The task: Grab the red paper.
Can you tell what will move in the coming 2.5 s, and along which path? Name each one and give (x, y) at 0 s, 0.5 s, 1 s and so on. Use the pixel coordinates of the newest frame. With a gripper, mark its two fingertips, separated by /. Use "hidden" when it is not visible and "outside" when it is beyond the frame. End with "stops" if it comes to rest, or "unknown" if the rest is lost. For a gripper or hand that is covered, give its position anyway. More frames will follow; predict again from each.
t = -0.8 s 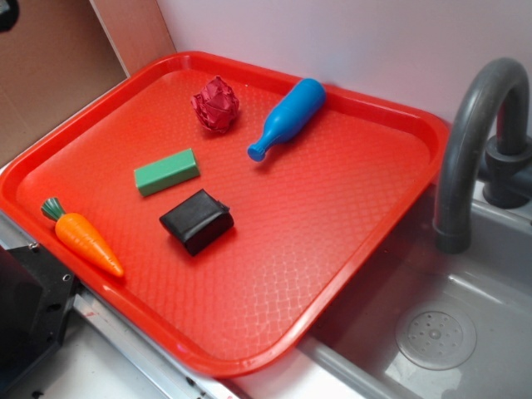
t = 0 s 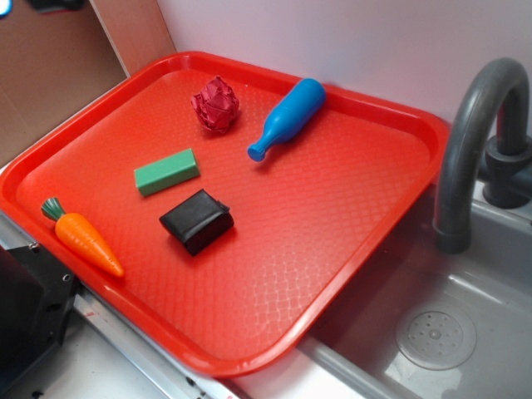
robot's right gripper: outside/(51, 17) (89, 47)/(151, 31) (147, 87)/(202, 77) (179, 101)/(232, 93) (190, 109)/(242, 103) (194, 118)/(235, 115)

